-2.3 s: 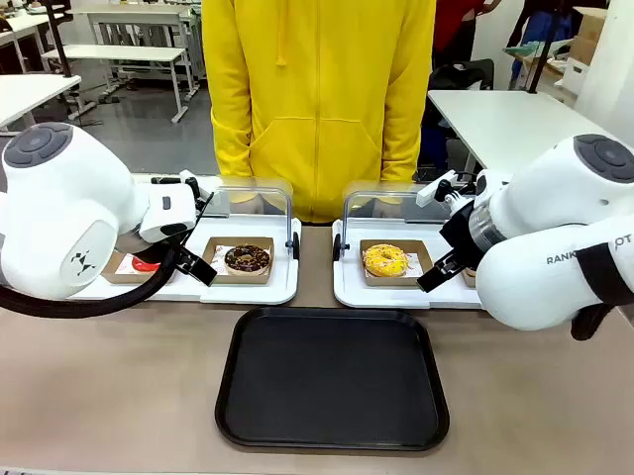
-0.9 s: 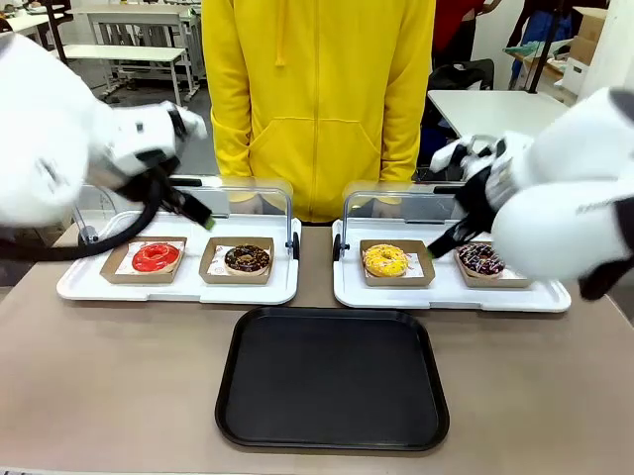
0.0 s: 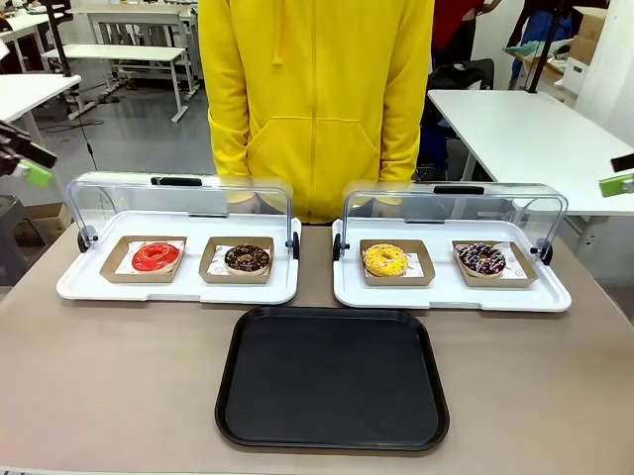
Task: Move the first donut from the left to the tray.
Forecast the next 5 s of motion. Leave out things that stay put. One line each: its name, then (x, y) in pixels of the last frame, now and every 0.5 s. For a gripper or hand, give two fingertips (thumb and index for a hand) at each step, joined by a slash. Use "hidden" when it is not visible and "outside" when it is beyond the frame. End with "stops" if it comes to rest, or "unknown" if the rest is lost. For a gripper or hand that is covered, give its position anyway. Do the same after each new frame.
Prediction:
robot's left gripper: (54, 184)/(60, 165) (7, 197)/(21, 173) outside/(10, 169) stops
robot's right gripper: (613, 169)/(599, 189) outside outside outside stops

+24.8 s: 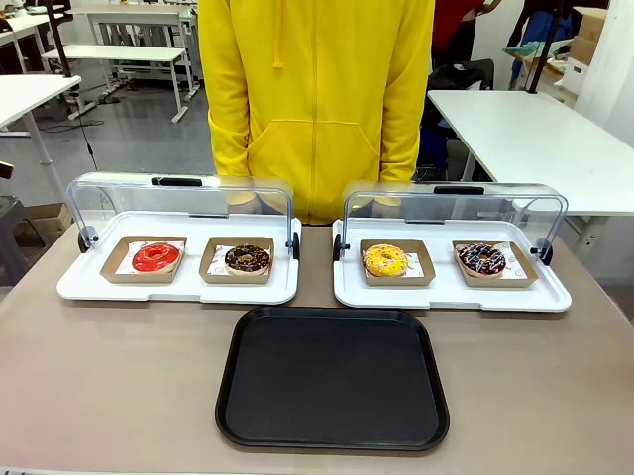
hand on the left: (259, 219)/(250, 233) (260, 219)/(251, 233) (261, 219)/(252, 233) (261, 219)/(252, 233) (261, 219)/(252, 233) (261, 219)/(252, 233) (227, 194)/(220, 211) (131, 143)/(129, 170) (135, 152)/(130, 181) (139, 152)/(131, 180) (142, 152)/(132, 180)
hand on the right: (373, 222)/(381, 236) (374, 222)/(382, 236) (375, 222)/(383, 236) (375, 222)/(383, 236) (374, 222)/(382, 236) (373, 222)/(381, 236) (373, 222)/(380, 236) (366, 221)/(374, 235) (356, 219)/(364, 233) (352, 217)/(360, 231) (359, 221)/(367, 235)

